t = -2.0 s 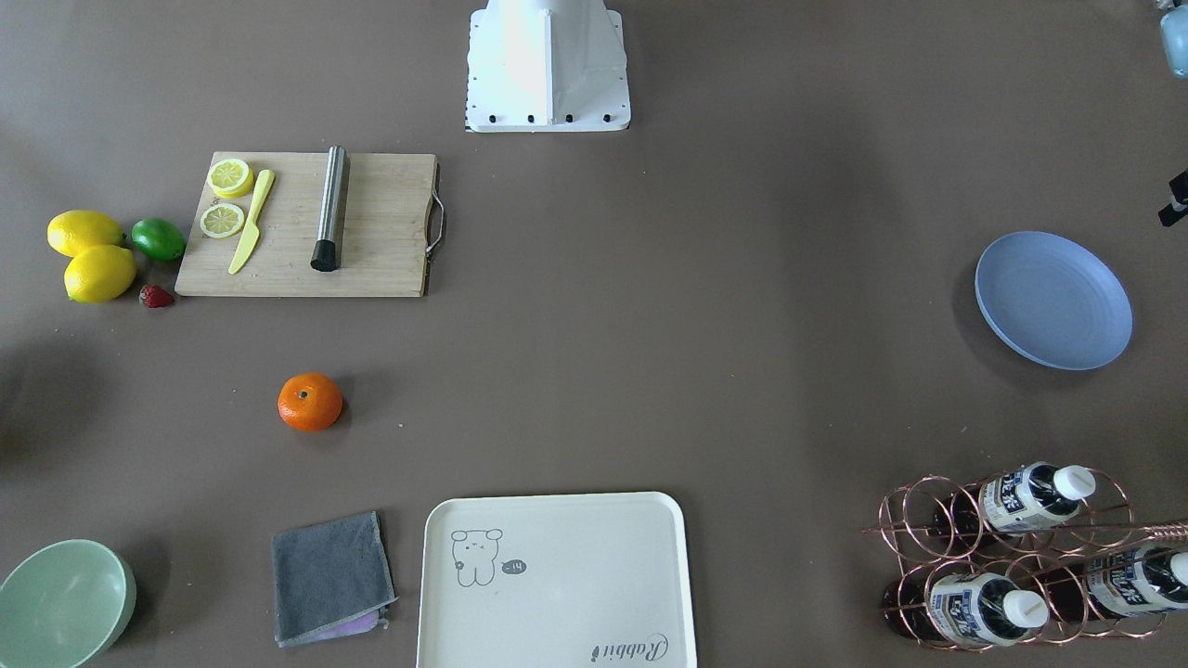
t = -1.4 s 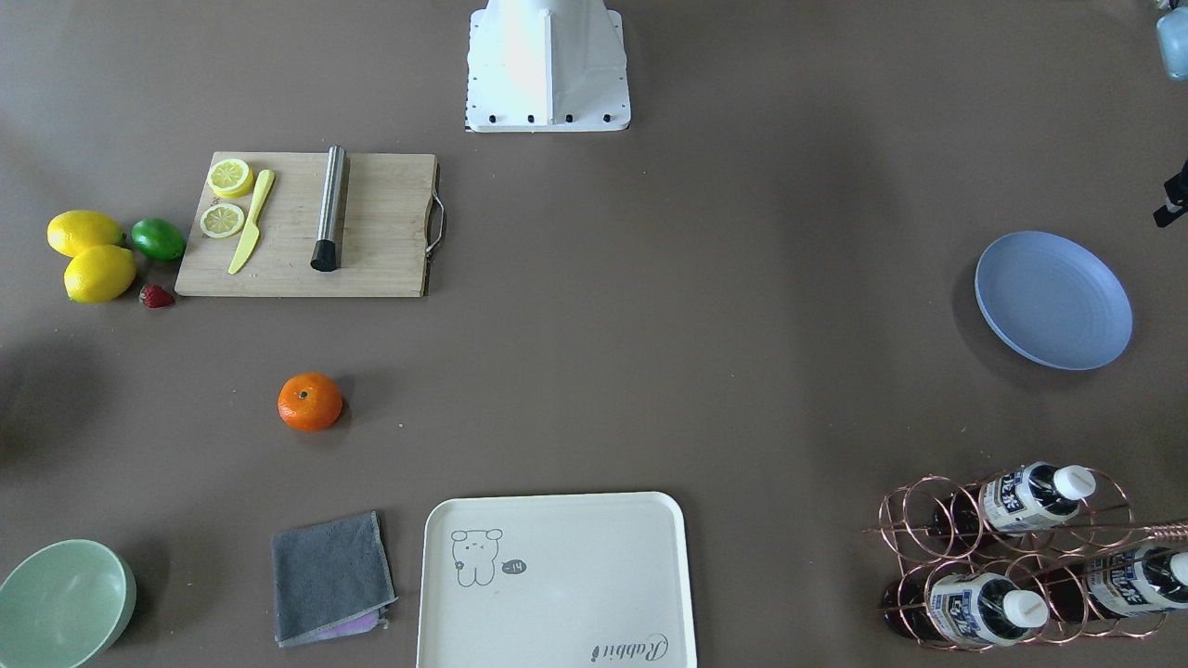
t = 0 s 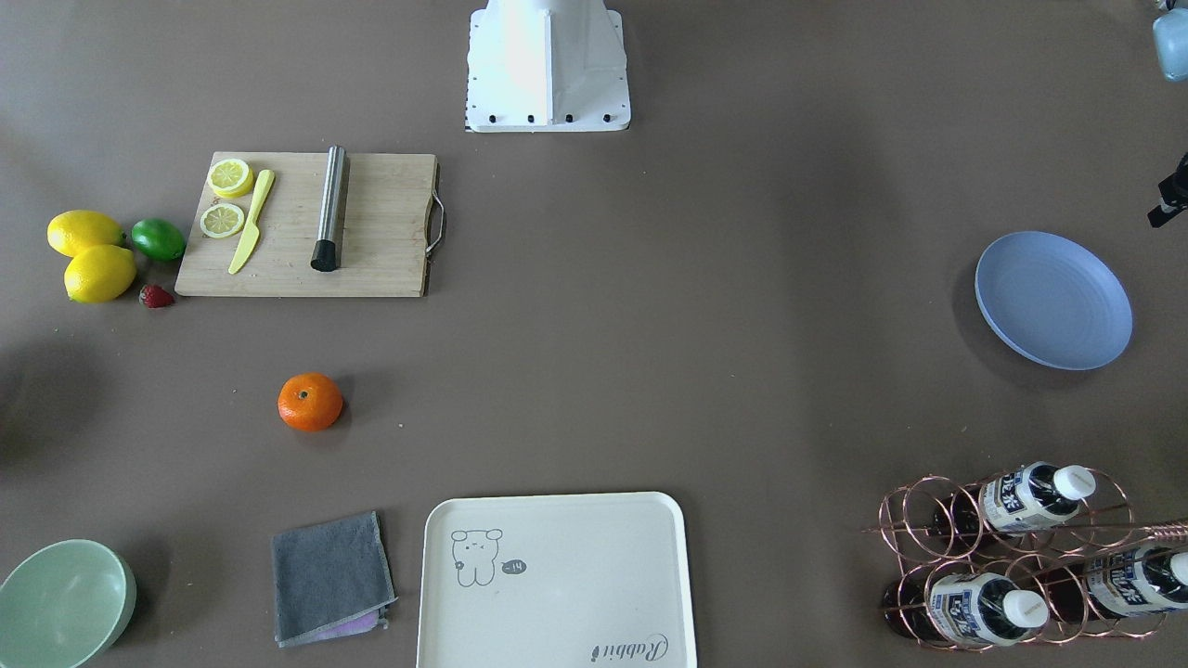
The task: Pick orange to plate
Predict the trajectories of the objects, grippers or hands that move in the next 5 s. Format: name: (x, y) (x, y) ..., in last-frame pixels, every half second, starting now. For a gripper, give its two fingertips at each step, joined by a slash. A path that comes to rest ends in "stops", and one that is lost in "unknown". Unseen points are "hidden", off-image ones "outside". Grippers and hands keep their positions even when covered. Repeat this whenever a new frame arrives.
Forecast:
robot's left gripper: outside/(1154, 223) outside/(1138, 217) outside/(1148, 217) outside/(1150, 217) outside/(1150, 215) outside/(1159, 222) outside/(1169, 259) outside/(1153, 298) (1182, 317)/(1121, 309) (1159, 320)/(1104, 312) (1133, 317)/(1112, 314)

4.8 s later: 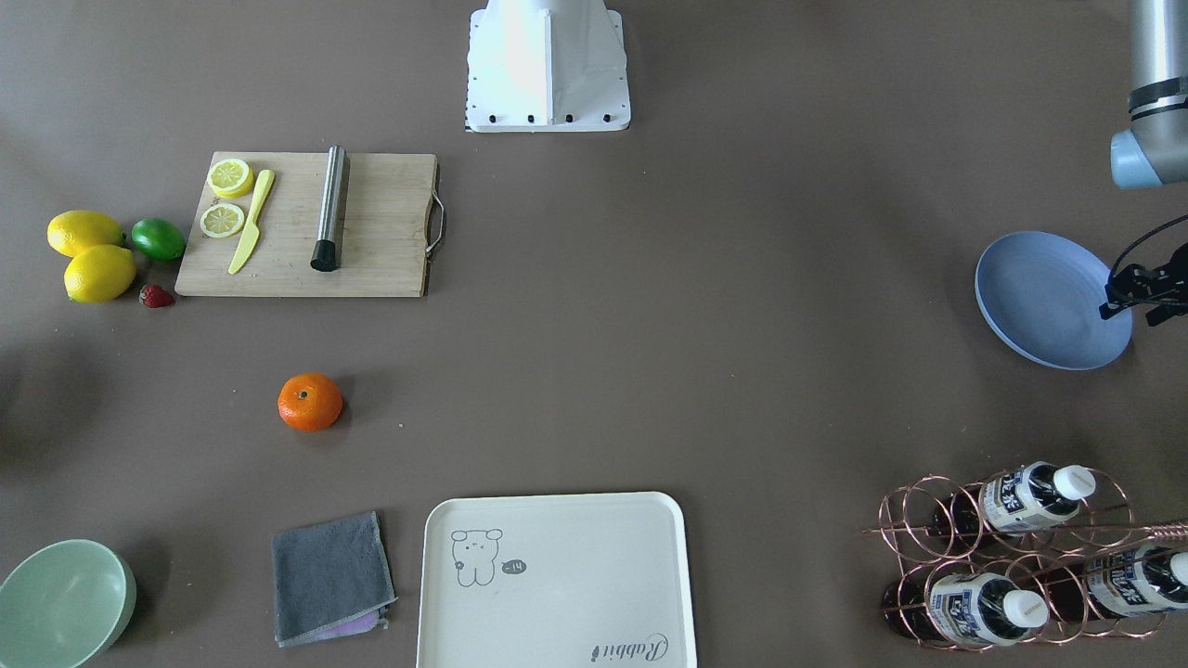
blue plate: (1052, 301) (1008, 301) (963, 302) (919, 302) (751, 304) (639, 295) (560, 286) stops
orange: (310, 403) (310, 403) (310, 403) (310, 403) (310, 403) (310, 403) (310, 403) (310, 403) (310, 403) (312, 402) (351, 378)
robot's left gripper: (1148, 319)/(1104, 312) (1124, 316)/(1119, 316) (1102, 319)/(1099, 319) (997, 293)/(995, 293) (823, 282)/(821, 283) (680, 272)/(678, 272) (634, 260)/(632, 260) (634, 252)/(620, 255) (650, 244)/(603, 252) stops
robot's right gripper: outside outside (17, 283)/outside (139, 296)/(59, 326) (256, 298)/(180, 331) (299, 319)/(222, 348) (314, 332)/(237, 359) (321, 338)/(245, 362) (333, 373)/(260, 394) (343, 390)/(274, 411) (350, 391)/(295, 408)

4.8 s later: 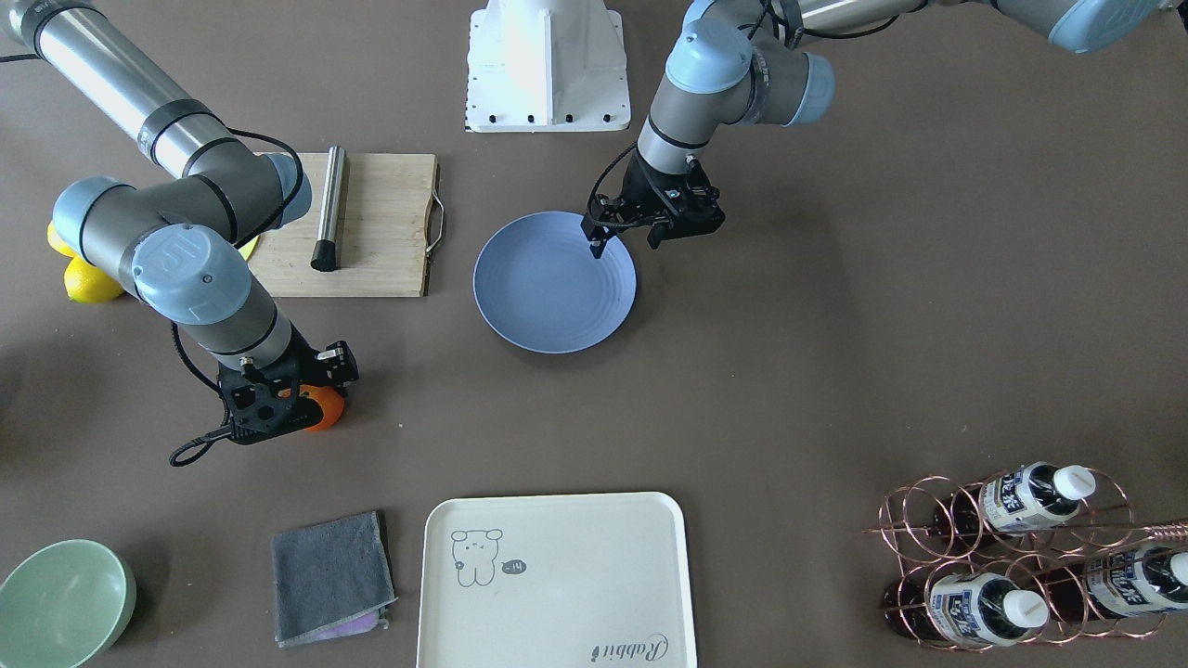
orange: (314, 401) (395, 350) (477, 299) (539, 264) (546, 274) stops
robot's left gripper: (650, 243)/(598, 252) (656, 249)/(603, 257) (720, 281)/(663, 285) (792, 303)/(733, 307) (792, 304)/(733, 307) (792, 301)/(733, 303) (876, 296)/(811, 297) (1083, 274)/(1011, 266) outside/(1137, 211) outside/(1153, 205) outside/(1154, 200)
robot's right gripper: (345, 390)/(281, 409) (391, 372)/(334, 389) (524, 280)/(470, 290) (572, 264)/(521, 270) (578, 276)/(528, 281) (582, 276)/(520, 283) (442, 305)/(371, 315) (137, 321)/(55, 341) outside outside outside

